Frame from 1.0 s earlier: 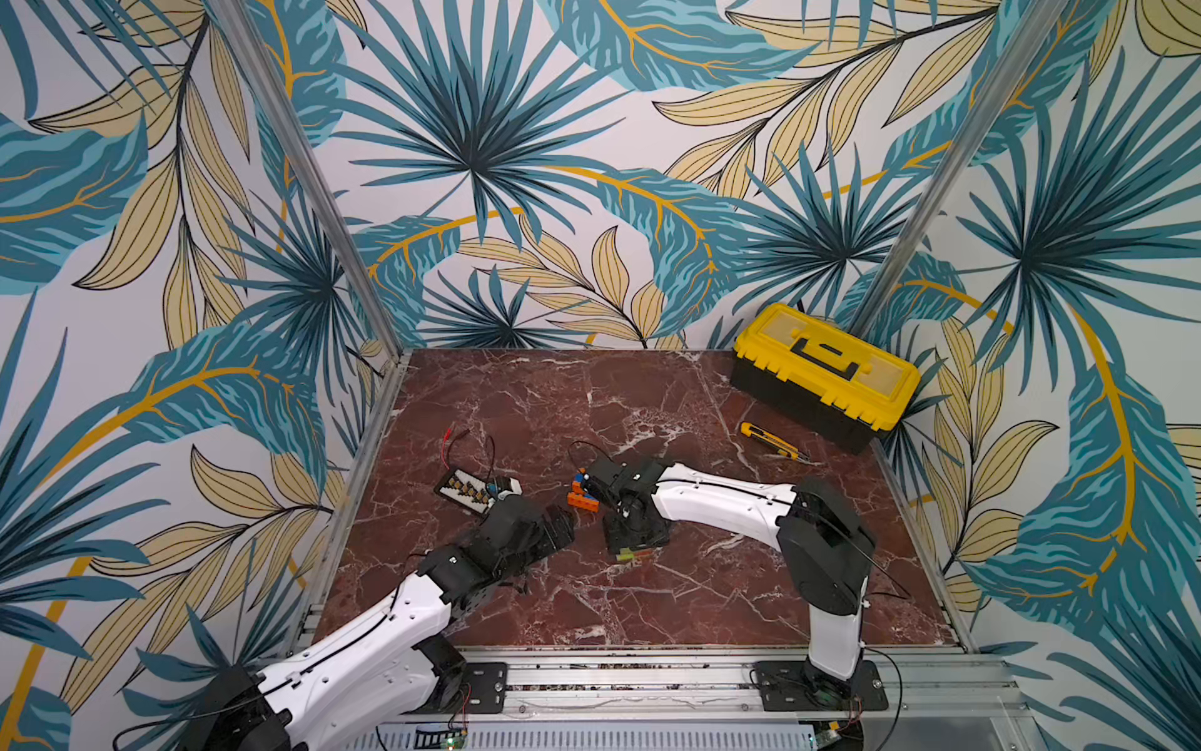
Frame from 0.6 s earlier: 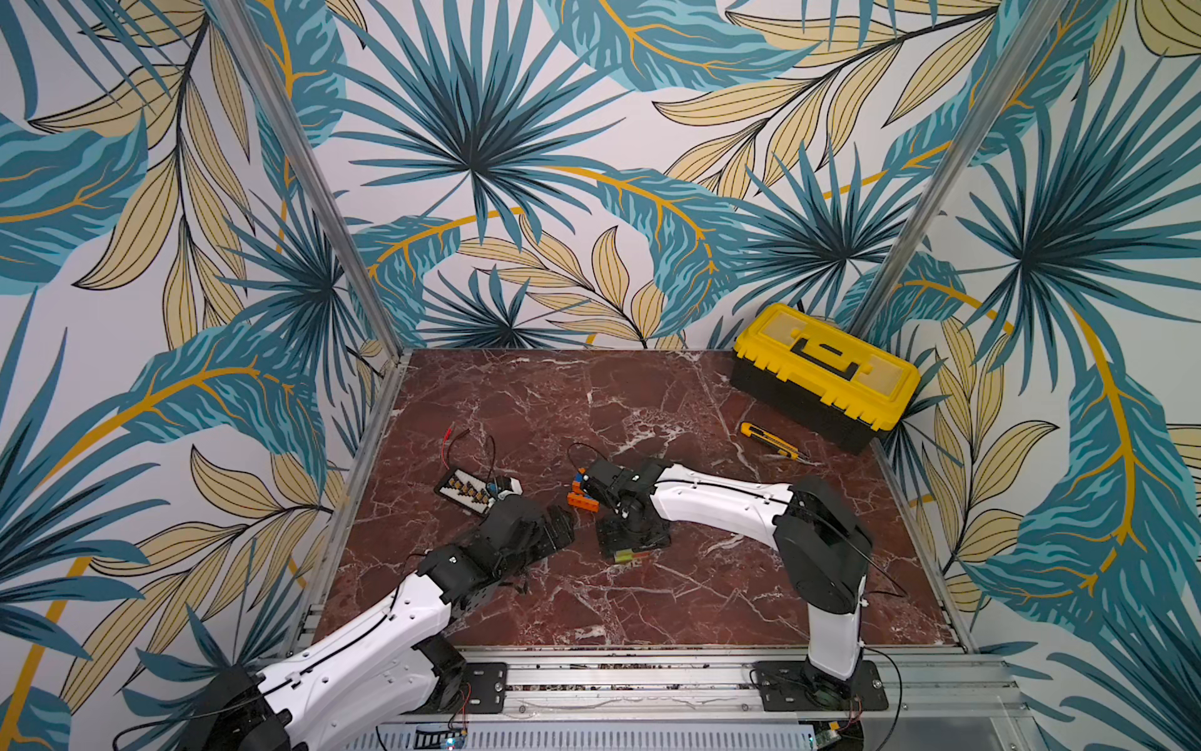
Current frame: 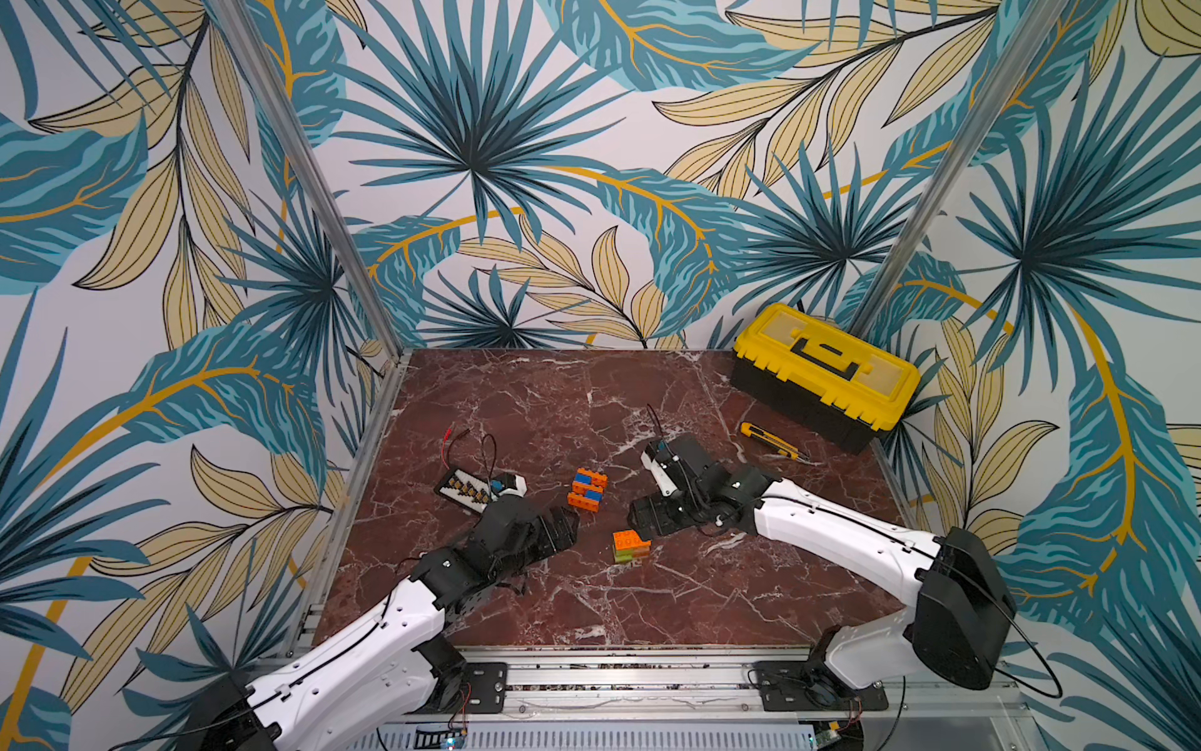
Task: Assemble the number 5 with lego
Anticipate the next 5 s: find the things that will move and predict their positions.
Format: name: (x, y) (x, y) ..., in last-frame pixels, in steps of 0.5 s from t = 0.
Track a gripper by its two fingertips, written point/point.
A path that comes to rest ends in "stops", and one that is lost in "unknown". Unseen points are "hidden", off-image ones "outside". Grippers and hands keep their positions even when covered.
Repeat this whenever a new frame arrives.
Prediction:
left gripper: (569, 513)/(576, 539) (577, 518)/(584, 544) (585, 522)/(591, 548) (590, 524)/(595, 548) (588, 523)/(594, 547) (577, 520)/(585, 544) (570, 520)/(578, 544) (570, 520)/(578, 544) (555, 513)/(565, 540) (480, 496)/(518, 507) (430, 487)/(495, 480)
right gripper: (640, 533)/(634, 511) (640, 545)/(641, 525) (638, 554)/(644, 535) (633, 554)/(639, 535) (630, 553)/(635, 535) (626, 550)/(633, 532) (627, 539)/(635, 523) (631, 527)/(639, 514) (661, 518)/(665, 501) (732, 495)/(766, 483) (755, 480)/(825, 484)

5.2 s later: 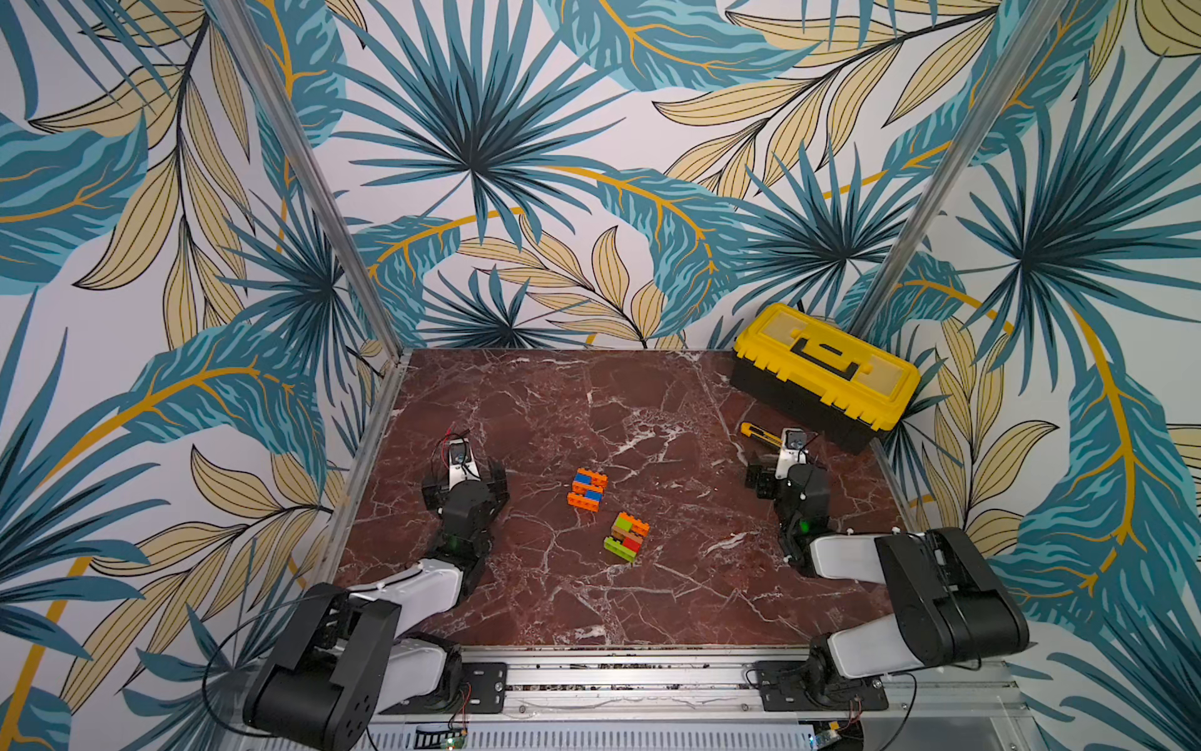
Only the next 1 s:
left gripper: (430, 486)/(499, 479) (432, 460)/(501, 460) (420, 466)/(488, 458)

